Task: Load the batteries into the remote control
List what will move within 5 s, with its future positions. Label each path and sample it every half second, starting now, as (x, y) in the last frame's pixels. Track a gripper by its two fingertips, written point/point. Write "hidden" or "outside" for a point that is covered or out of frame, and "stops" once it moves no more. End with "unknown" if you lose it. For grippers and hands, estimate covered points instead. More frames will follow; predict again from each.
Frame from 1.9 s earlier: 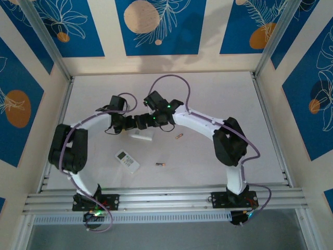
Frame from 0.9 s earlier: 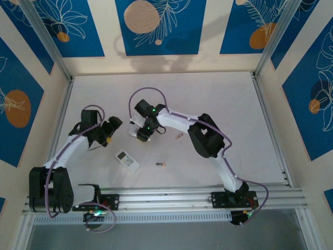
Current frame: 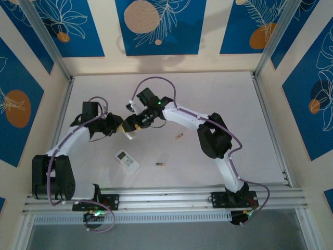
white remote control: (126, 130) (104, 119) (108, 116) (113, 113) stops
white remote control: (127, 161) (127, 161) (127, 161) (127, 161) (128, 160) (129, 150) (131, 140) (133, 130) (135, 117) (137, 104) (136, 97)
robot's left gripper: (123, 124)/(124, 122) (102, 113)/(105, 113) (112, 105)/(115, 106) (113, 98)/(129, 95) (91, 129)/(103, 117) (95, 130)/(105, 118) (125, 130)/(135, 122) (127, 129)/(128, 127) (122, 131)/(123, 129) (115, 109)/(123, 98) (129, 93)/(130, 88)
robot's right gripper: (124, 131)/(132, 129) (152, 116)/(163, 117) (159, 121)/(171, 121) (150, 134)/(165, 129) (128, 168)/(140, 155) (135, 163)/(141, 157) (136, 139)/(142, 137) (134, 140)/(145, 132) (128, 136)/(130, 130) (145, 105)/(147, 104) (133, 98)/(134, 99)

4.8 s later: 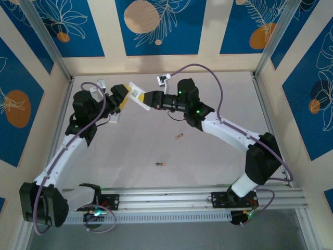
white remote control: (138, 96) (132, 98) (128, 99) (125, 98) (123, 102) (128, 111) (133, 115) (138, 117) (141, 115) (146, 131) (148, 143)
white battery cover: (147, 104) (140, 106) (136, 107) (140, 112) (152, 126) (166, 142) (172, 150) stops
robot's left gripper: (127, 98)/(130, 88) (129, 90)/(129, 89) (127, 92)/(128, 91) (124, 95)/(125, 93) (116, 94)/(116, 92) (124, 107)/(125, 105) (126, 109)/(127, 107) (135, 110)/(136, 108) (140, 110)/(142, 109) (114, 113)/(130, 109) (108, 129)/(126, 124)
robot's right gripper: (140, 98)/(141, 98) (130, 99)/(133, 103) (135, 107)/(138, 111) (138, 108)/(140, 110) (145, 119)/(146, 119) (162, 143)/(164, 143) (173, 148)/(178, 150) (150, 128)/(164, 117) (139, 124)/(146, 117) (157, 134)/(158, 125) (152, 148)/(150, 137)

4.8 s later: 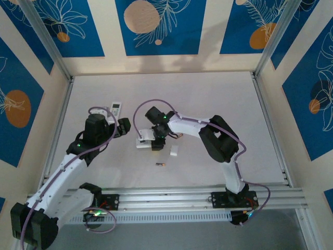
black and copper battery: (161, 165) (161, 165) hidden hidden (161, 137) (158, 140) stops
robot's left gripper: (109, 125)/(126, 121) (110, 129)/(127, 124) (116, 130)/(132, 126) (117, 131)/(133, 127) (118, 131)/(134, 127) (117, 131)/(134, 127) (118, 132)/(135, 128) (132, 142)/(142, 138) (137, 144)/(142, 142) (137, 144)/(141, 142) (133, 142)/(142, 139)
robot's right gripper: (154, 148)/(152, 139) (151, 145)/(153, 132) (155, 166)/(162, 160) (162, 163)/(165, 160) (161, 146)/(162, 145) (158, 141)/(159, 141) (155, 142)/(160, 141) (156, 142)/(159, 141) (157, 141)/(159, 141) (157, 141)/(158, 141) (163, 129)/(169, 129)

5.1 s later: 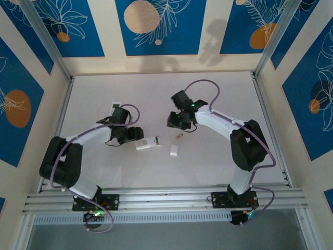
black and copper battery: (179, 136) (179, 136) hidden hidden hidden (157, 129) (157, 136) (158, 141) stops
robot's left gripper: (131, 139)/(141, 137) (131, 131)/(145, 129) (133, 130)/(147, 129) (134, 132)/(148, 130) (135, 131)/(149, 129) (134, 131)/(148, 129) (132, 130)/(147, 128) (132, 131)/(147, 128) (132, 132)/(147, 129) (135, 140)/(147, 137) (136, 141)/(145, 139)
robot's right gripper: (170, 125)/(176, 126) (178, 131)/(185, 131) (178, 131)/(183, 126) (177, 139)/(180, 132) (180, 137)/(182, 133) (169, 129)/(170, 129) (156, 136)/(157, 136) (158, 139)/(160, 138) (158, 141)/(163, 141) (159, 135)/(163, 135) (159, 137)/(161, 137)

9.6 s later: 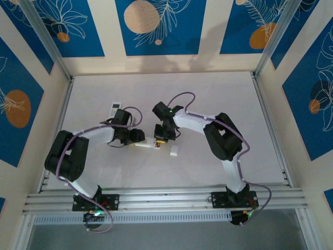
robot's left gripper: (136, 141)/(144, 139) (136, 141)/(144, 139) (136, 141)/(144, 139) (136, 141)/(144, 139) (136, 141)/(144, 139) (136, 141)/(144, 139) (136, 141)/(145, 139) (129, 132)/(143, 130) stops
robot's right gripper: (159, 142)/(160, 142) (158, 141)/(161, 142) (159, 140)/(162, 141) (159, 139)/(161, 139) (160, 141)/(161, 141) (159, 141)/(160, 141) (159, 142)/(160, 142) (166, 142)/(179, 142) (167, 152)/(179, 142) (174, 155)/(179, 145) (167, 153)/(171, 144)

